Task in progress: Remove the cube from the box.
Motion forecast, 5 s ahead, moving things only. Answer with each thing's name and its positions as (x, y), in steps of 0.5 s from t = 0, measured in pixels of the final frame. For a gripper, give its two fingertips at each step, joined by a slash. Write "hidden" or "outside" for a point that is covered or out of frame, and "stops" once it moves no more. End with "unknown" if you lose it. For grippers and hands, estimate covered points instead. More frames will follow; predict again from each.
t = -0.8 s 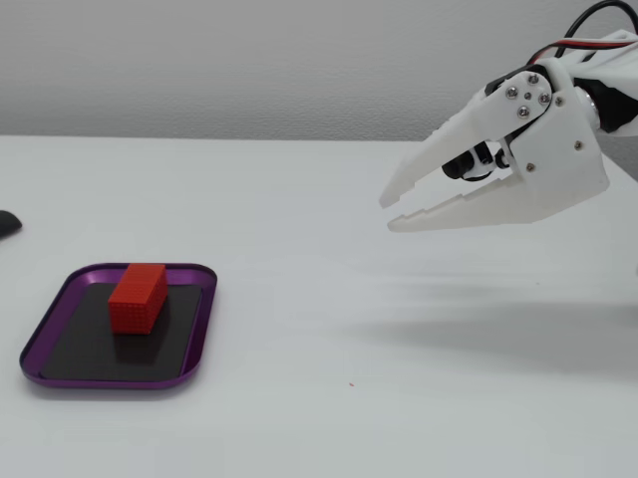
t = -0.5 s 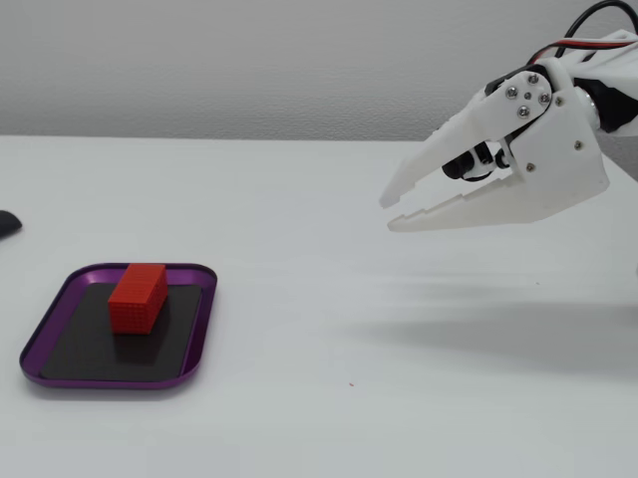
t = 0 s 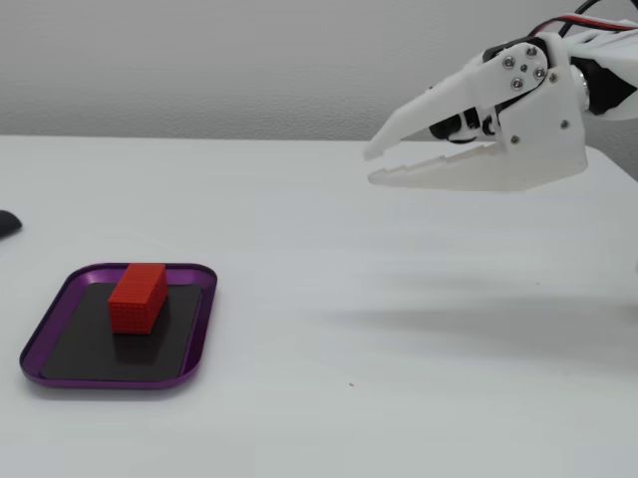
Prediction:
red block: (139, 298) (139, 298) (139, 298) (139, 298) (139, 298) (139, 298) (138, 298) (139, 296) (143, 243) (173, 144) (226, 153)
white robot gripper: (366, 157)/(370, 178) (226, 156)/(281, 198) (109, 177)/(206, 232) (92, 253)/(190, 293) (91, 259)/(180, 295) (90, 265)/(170, 297) (85, 279)/(164, 311) (91, 294)/(158, 322) (110, 252)/(158, 273) (141, 148)/(186, 181) (194, 150)/(240, 189)

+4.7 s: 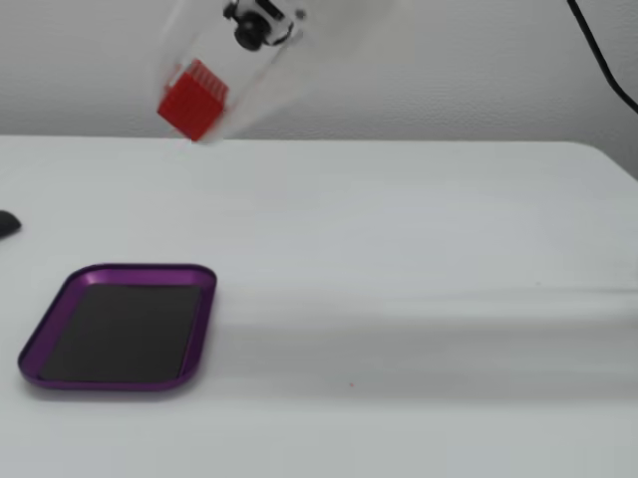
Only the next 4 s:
red block: (193, 101) (248, 188) (302, 275) (323, 326) (304, 324) stops
white robot gripper: (162, 101)/(204, 141) (214, 183)/(264, 220) (266, 264)/(323, 298) (280, 229)/(344, 274) (294, 85)/(349, 161) (363, 101)/(393, 176) (387, 203)/(397, 232) (392, 223)/(398, 243) (392, 223)/(398, 243)

